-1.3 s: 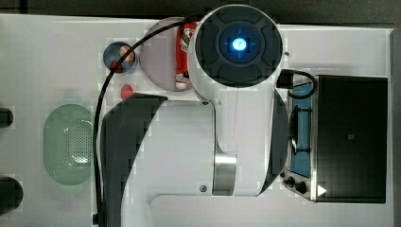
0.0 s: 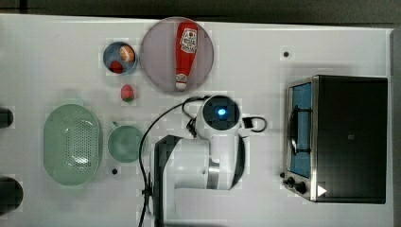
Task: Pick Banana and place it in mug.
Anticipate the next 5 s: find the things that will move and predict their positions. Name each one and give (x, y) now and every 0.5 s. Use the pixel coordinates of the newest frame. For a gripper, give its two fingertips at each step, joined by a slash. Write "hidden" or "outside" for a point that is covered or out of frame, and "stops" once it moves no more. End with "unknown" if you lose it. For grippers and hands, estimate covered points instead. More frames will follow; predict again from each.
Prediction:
peeled toy banana: hidden (203, 126) (203, 126) (203, 125) (203, 119) hidden hidden (145, 138) hidden hidden (131, 143)
gripper: (222, 149)/(199, 133) (221, 142)/(196, 137) (227, 132)/(202, 128) (217, 141)/(205, 139) (219, 132)/(208, 131) (203, 124)/(188, 122) (164, 141)/(149, 137) (126, 158)/(112, 152) (130, 152)/(112, 143) (139, 154)/(113, 140) (147, 142)/(120, 126)

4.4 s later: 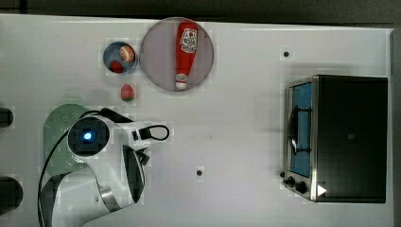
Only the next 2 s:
gripper: (139, 156)/(113, 143) (141, 144)/(114, 129) (207, 130)/(181, 102) (274, 144)/(250, 103) (246, 151)/(216, 114)

